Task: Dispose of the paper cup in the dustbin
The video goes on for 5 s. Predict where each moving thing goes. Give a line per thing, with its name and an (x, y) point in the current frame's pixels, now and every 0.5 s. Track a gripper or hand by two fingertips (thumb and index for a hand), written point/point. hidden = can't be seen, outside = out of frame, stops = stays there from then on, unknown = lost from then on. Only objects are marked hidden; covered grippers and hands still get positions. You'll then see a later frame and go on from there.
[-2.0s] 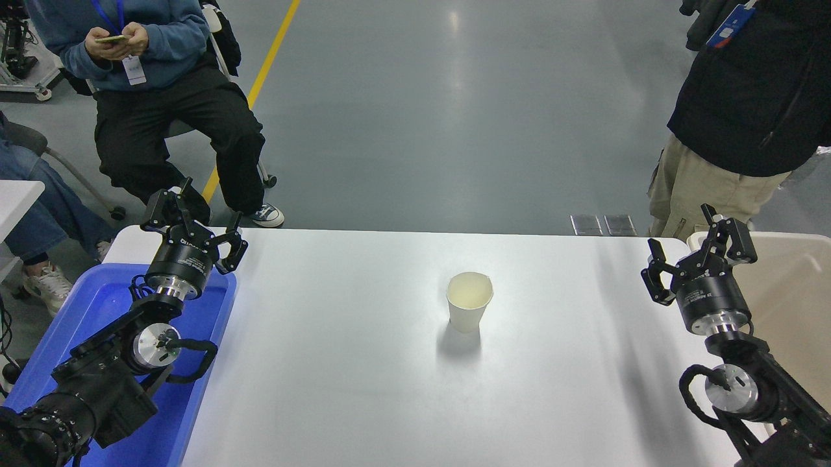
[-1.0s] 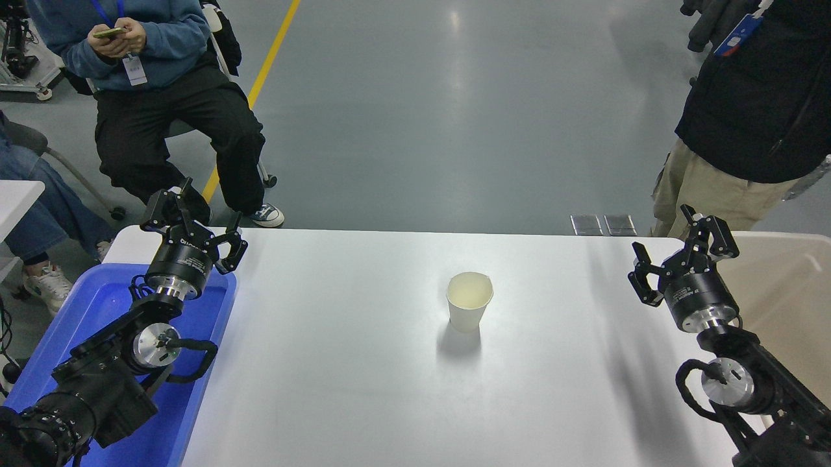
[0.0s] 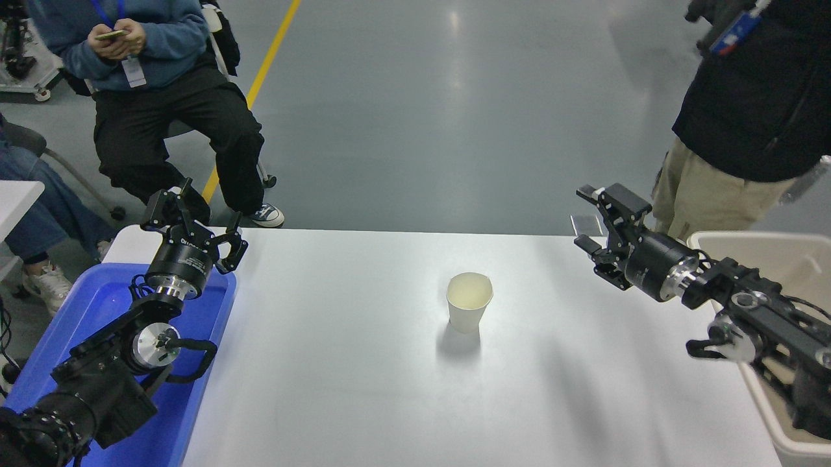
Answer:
white paper cup: (469, 301) (469, 301) (469, 301) (469, 301) (469, 301) (471, 302) (471, 300) (468, 271) (479, 220) (512, 184) (626, 170)
right gripper: (578, 240)/(580, 191) (535, 246)/(502, 224) (469, 265)/(464, 261) (469, 279)/(468, 286) (462, 289)/(461, 299) (473, 293)/(477, 305) (476, 289)/(479, 303) (473, 257)/(477, 268) (486, 198)/(491, 211) (520, 159)/(524, 173) (646, 145)/(642, 160)

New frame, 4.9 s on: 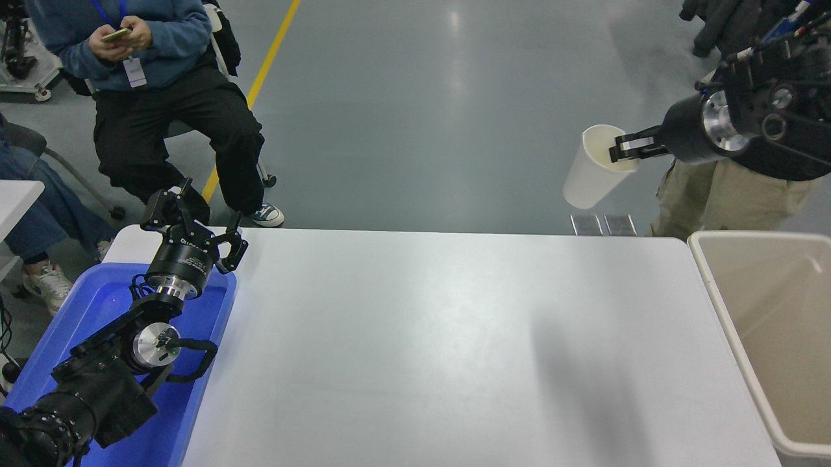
white paper cup: (597, 167) (742, 181) (793, 233) (820, 278) (813, 315) (815, 328) hidden hidden hidden hidden hidden
silver foil tray: hidden hidden hidden hidden hidden (663, 97) hidden (653, 119) (645, 127) (646, 142) (656, 153)
right gripper: (615, 140)/(612, 156) (772, 164)/(764, 179) outside outside (830, 309)/(827, 315) (825, 323)/(830, 334) (823, 323)/(830, 335) (823, 308)/(830, 319) outside outside (694, 225)/(750, 185)
standing person's left hand: outside outside outside outside outside (687, 93)/(679, 90) outside (677, 106)/(662, 109) (677, 112)/(659, 114) (684, 128)/(667, 128) (696, 144)/(679, 142)
standing person's right hand: outside outside outside outside outside outside (804, 143)/(810, 148) (808, 149)/(813, 153) (813, 175)/(810, 183) outside (807, 228)/(816, 233)

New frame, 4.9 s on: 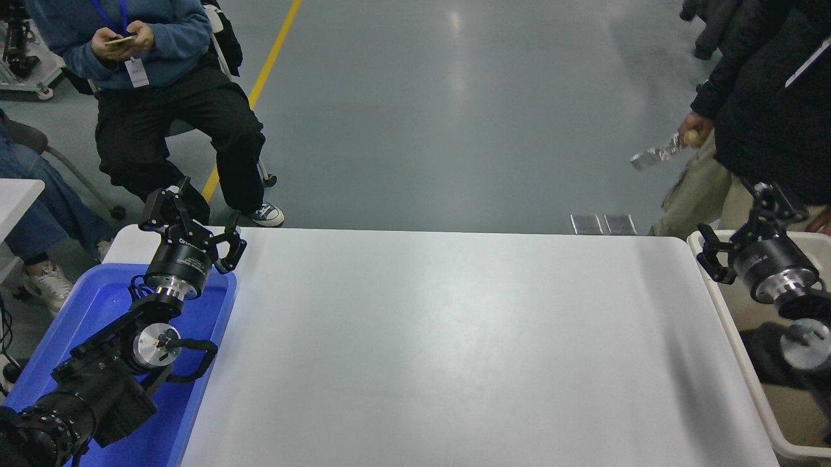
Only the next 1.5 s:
silver foil tray: (657, 153) (652, 152) (624, 141) (571, 176)
right gripper: (701, 226)/(757, 185) (663, 220)/(720, 183) (655, 219)/(712, 185) (642, 231)/(694, 196)
standing person's left hand: (697, 145)/(680, 143) (691, 140)/(675, 138) (671, 130)/(652, 132) (620, 149)/(603, 155)
standing person's right hand: (808, 228)/(818, 233) (802, 226)/(809, 233) (781, 200)/(777, 207) (756, 197)/(748, 205)

